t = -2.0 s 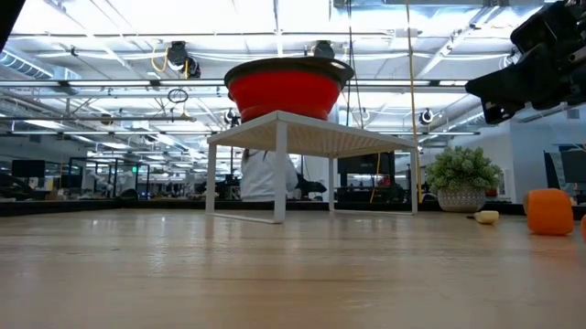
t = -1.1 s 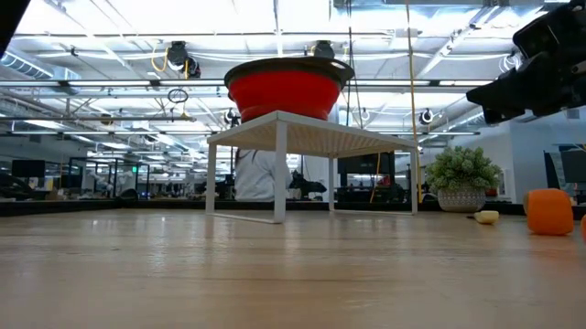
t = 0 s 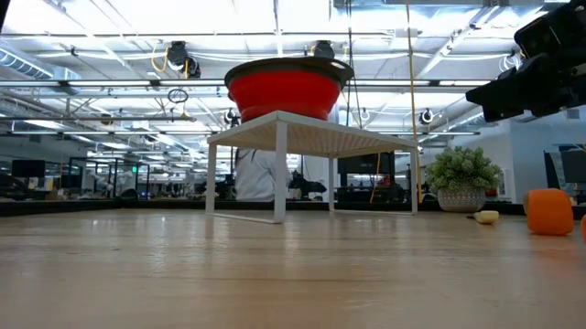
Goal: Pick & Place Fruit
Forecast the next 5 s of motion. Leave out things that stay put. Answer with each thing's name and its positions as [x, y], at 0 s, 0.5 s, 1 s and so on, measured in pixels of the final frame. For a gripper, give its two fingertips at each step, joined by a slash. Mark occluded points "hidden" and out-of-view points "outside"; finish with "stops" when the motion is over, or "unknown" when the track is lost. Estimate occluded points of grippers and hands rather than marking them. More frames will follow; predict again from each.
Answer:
robot's left gripper: outside [316, 34]/[328, 24] [275, 74]/[285, 69] [274, 78]/[284, 73] [273, 81]/[287, 72] [270, 55]/[285, 42] [263, 27]/[273, 13] [267, 23]/[275, 12] [284, 31]/[289, 23] [260, 16]/[262, 7] [225, 13]/[225, 4]
robot's right gripper: [471, 119]/[471, 119] [471, 119]/[471, 119] [471, 119]/[471, 119] [471, 119]/[471, 119] [471, 119]/[471, 119] [465, 86]/[465, 86] [451, 59]/[451, 59] [452, 68]/[452, 68] [463, 79]/[463, 79] [501, 105]/[501, 105] [539, 130]/[539, 130]

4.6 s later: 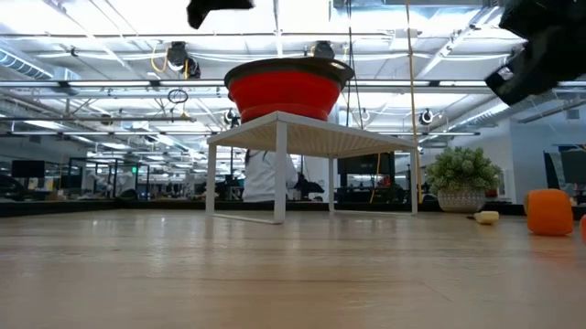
brown oval fruit: [552, 205] [552, 205] [552, 205] [552, 205] [552, 205] [552, 205] [553, 205] [555, 205] [550, 199] [540, 187] [532, 135]
robot's left gripper: [254, 12]/[256, 3] [219, 8]/outside [180, 11]/[177, 1] [165, 20]/[160, 10] stops
robot's right gripper: [507, 103]/[507, 103] [542, 130]/[542, 130] [563, 125]/[563, 125] [582, 143]/[579, 143] [580, 146]/[549, 147] [584, 170]/[531, 167] outside/[536, 190] outside/[536, 203] outside/[546, 208] [574, 199]/[540, 195] [556, 152]/[531, 170]

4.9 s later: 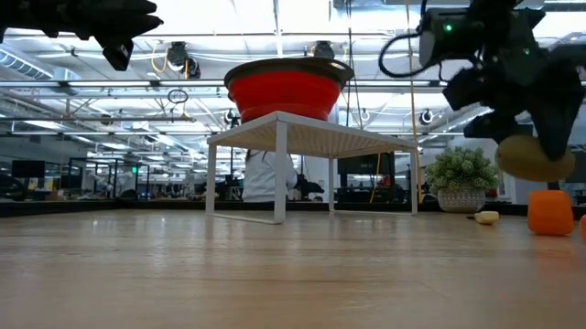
brown oval fruit: [535, 159] [522, 37] hidden hidden hidden hidden hidden hidden hidden [340, 0] [332, 10]
robot's left gripper: [162, 19]/[157, 7] [162, 19]/[157, 7] [162, 19]/[157, 7] [162, 19]/[157, 7] [162, 19]/[157, 7] [164, 10]/outside outside outside outside outside outside
robot's right gripper: [555, 168]/[530, 178] [530, 25]/[514, 78] outside outside outside outside outside outside outside outside/[330, 18] outside/[319, 18]

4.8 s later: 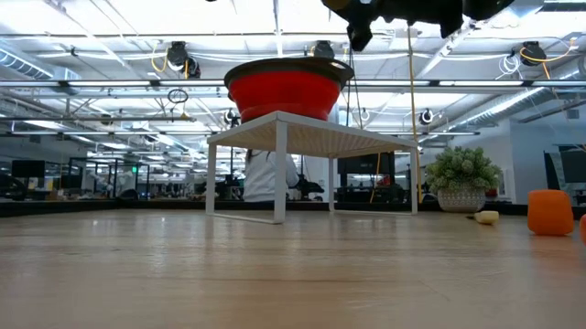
brown oval fruit: [336, 0] [325, 25] [315, 48] [308, 57] [301, 67] hidden hidden hidden hidden hidden hidden
robot's left gripper: outside outside outside outside [220, 3]/outside stops
robot's right gripper: outside/[324, 9] [320, 31]/[321, 48] [310, 56]/[313, 71] [307, 74]/[311, 86] [294, 80]/[300, 90] [293, 87]/[299, 95] [292, 86]/[300, 97] [293, 71]/[301, 83] [296, 77]/[305, 86] [315, 54]/[321, 64] [391, 39]/[391, 48]

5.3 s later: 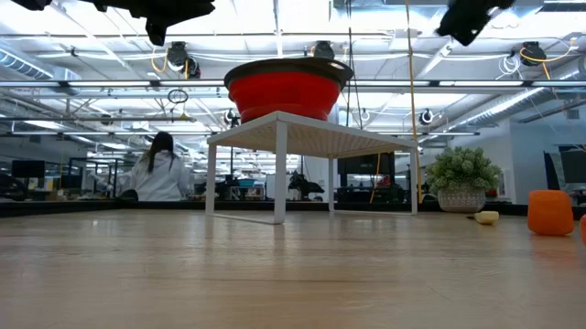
orange fruit piece: [550, 212] [550, 212] [550, 212] [550, 212] [550, 212] [550, 212] [527, 169] [504, 125] hidden hidden hidden
robot's left gripper: [216, 5]/outside [216, 5]/outside [216, 5]/outside [216, 3]/outside [216, 3]/outside [216, 3]/outside [216, 3]/outside outside outside outside outside
robot's right gripper: [438, 37]/[436, 42] [518, 27]/[515, 29] [542, 78]/[521, 85] outside/[522, 157] outside/[519, 203] outside/[520, 224] [565, 224]/[531, 220] [495, 126]/[473, 127] [411, 49]/[404, 48] outside outside

